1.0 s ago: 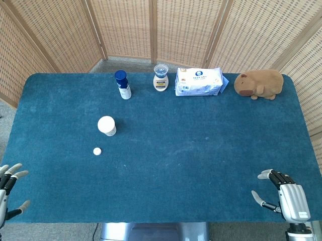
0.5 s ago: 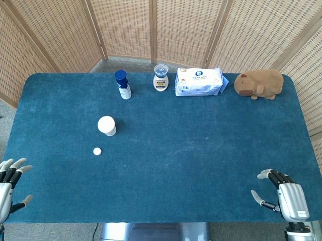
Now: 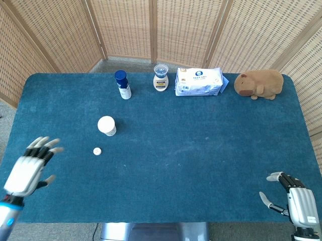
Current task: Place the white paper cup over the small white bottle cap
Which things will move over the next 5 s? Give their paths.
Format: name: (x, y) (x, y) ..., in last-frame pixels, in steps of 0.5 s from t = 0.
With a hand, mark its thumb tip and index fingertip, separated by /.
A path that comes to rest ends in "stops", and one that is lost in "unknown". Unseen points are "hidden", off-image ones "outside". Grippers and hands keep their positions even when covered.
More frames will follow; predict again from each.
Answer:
white paper cup: (107, 126) (107, 126) (107, 126) (107, 126) (107, 126) (107, 126) (112, 127) (122, 135) (120, 140) stops
left robot hand: (55, 176)/(63, 149) (78, 157)/(90, 133) (95, 144)/(109, 121) (103, 139)/(117, 116) (103, 137)/(117, 118) (103, 137)/(114, 119) (107, 136)/(114, 121) (118, 142)/(122, 128) (117, 148)/(123, 129) (110, 146)/(120, 123) (109, 151)/(124, 128)
right robot hand: (260, 192)/(267, 179) (269, 192)/(277, 180) (276, 193)/(284, 181) (279, 193)/(288, 182) (280, 193)/(289, 182) (279, 193)/(288, 182) (277, 192)/(286, 181) (278, 192)/(286, 181) stops

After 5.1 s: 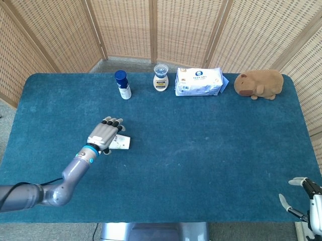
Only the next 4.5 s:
white paper cup: (119, 142) (119, 142) (118, 143) (118, 141) (114, 137) (101, 151) (94, 148) (93, 149) (92, 152) (91, 153)
left robot hand: (109, 152)/(125, 130) (118, 155)/(132, 134) (118, 154)/(130, 137) (117, 152)/(128, 135) (115, 146)/(121, 129) (101, 156)/(105, 138) (94, 154)/(96, 136) (93, 155)/(95, 138) (92, 157)/(94, 136) (86, 158)/(90, 128)
right robot hand: (280, 194)/(289, 182) (286, 196)/(295, 185) (287, 196)/(297, 185) (285, 195)/(295, 184) (276, 192)/(284, 180) (268, 190)/(276, 178) (269, 190)/(278, 178) stops

